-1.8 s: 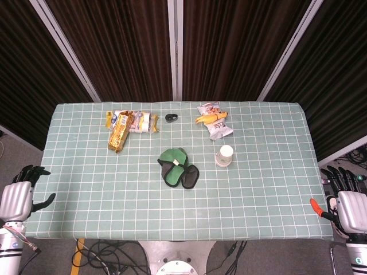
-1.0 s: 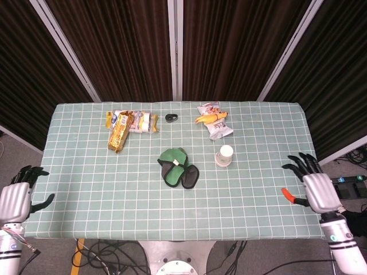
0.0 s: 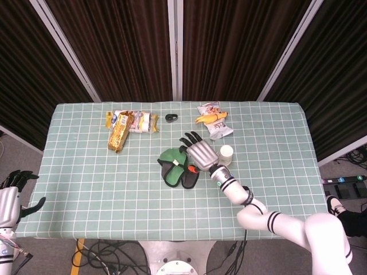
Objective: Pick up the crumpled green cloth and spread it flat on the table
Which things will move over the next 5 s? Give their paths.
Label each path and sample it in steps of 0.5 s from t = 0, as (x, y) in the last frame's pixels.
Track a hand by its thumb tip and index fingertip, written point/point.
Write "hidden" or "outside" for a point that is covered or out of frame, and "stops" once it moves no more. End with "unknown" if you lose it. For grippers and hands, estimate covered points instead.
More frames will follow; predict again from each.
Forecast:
green cloth: (178, 168) (177, 168) (176, 167) (174, 165) (170, 157) (166, 149) (157, 148) (150, 143) (150, 144) (150, 146) (151, 141)
left robot hand: (45, 198)/(38, 177) (42, 199)/(35, 179) (43, 197)/(37, 176) (53, 188)/(47, 167) (82, 172)/(78, 151) (112, 163)/(109, 143) (131, 161)/(124, 143) (135, 164)/(129, 145) (131, 165)/(127, 148) (123, 159)/(120, 149) (111, 147)/(110, 137)
right robot hand: (189, 167)/(180, 151) (179, 164)/(170, 150) (173, 160)/(166, 150) (168, 151)/(163, 145) (166, 139)/(162, 132) (160, 133)/(156, 126) (148, 131)/(144, 125) (141, 127)/(137, 120) (143, 127)/(139, 121) (155, 131)/(150, 124) (176, 129)/(170, 120)

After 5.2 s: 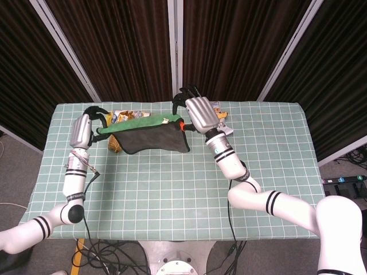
green cloth: (147, 133) (149, 144) (159, 168) (164, 178) (165, 180) (165, 188) (170, 192) stops
left robot hand: (107, 135)/(106, 126) (114, 151)/(114, 142) (124, 181)/(126, 171) (128, 195)/(133, 183) (135, 203)/(143, 180) (145, 206)/(147, 182) (144, 204)/(145, 182) (142, 202)/(143, 180) (137, 200)/(139, 179) (136, 200)/(136, 178) (127, 195)/(128, 170)
right robot hand: (181, 123)/(174, 114) (189, 142)/(181, 133) (200, 168)/(193, 162) (201, 187)/(192, 180) (201, 194)/(192, 187) (203, 198)/(194, 192) (210, 210)/(201, 206) (206, 229)/(193, 199) (196, 214)/(183, 185) (192, 214)/(178, 189) (201, 202)/(187, 175)

